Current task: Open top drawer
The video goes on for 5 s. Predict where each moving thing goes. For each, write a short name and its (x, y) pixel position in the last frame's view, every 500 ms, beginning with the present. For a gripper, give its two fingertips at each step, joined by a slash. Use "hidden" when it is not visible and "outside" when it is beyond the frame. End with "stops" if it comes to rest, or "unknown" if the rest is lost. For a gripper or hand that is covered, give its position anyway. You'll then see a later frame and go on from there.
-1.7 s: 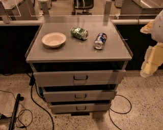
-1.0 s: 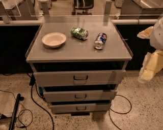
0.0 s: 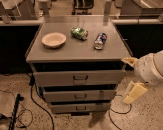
robot gripper with yellow fingers: (122, 60)/(124, 103) (118, 61)/(122, 104) (114, 64)/(115, 104) (110, 67)/(110, 102) (110, 67)/(107, 99) (108, 67)/(106, 98) (106, 66)/(104, 96) (105, 65)/(102, 93) (103, 65)/(100, 92) (100, 66)/(98, 92) (100, 67)/(97, 89)

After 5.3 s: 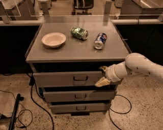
gray drawer with black handle: (79, 79) (79, 81) (79, 83) (79, 84) (79, 85) (79, 85) (79, 85) (79, 85) (79, 85) (79, 86) (79, 91)
robot gripper with yellow fingers: (99, 68)/(96, 85) (98, 73)/(96, 82) (97, 77)/(96, 83) (97, 79)/(96, 85) (97, 80)/(97, 87) (97, 80)/(97, 87) (98, 80)/(97, 86) (100, 73)/(98, 93) (100, 75)/(98, 94) (103, 82)/(101, 95) (104, 91)/(103, 97)

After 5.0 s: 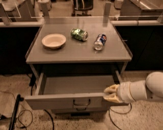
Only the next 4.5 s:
gray drawer with black handle: (79, 91) (78, 91) (78, 91) (78, 91) (78, 91) (78, 92) (78, 96) (78, 95) stops
robot gripper with yellow fingers: (104, 91)/(103, 97) (103, 92)/(102, 100) (106, 84)/(104, 107) (107, 80)/(105, 110) (104, 87)/(102, 103) (106, 95)/(105, 101) (111, 105)/(111, 107) (111, 103)/(111, 106) (112, 104)/(111, 109) (117, 91)/(115, 122)

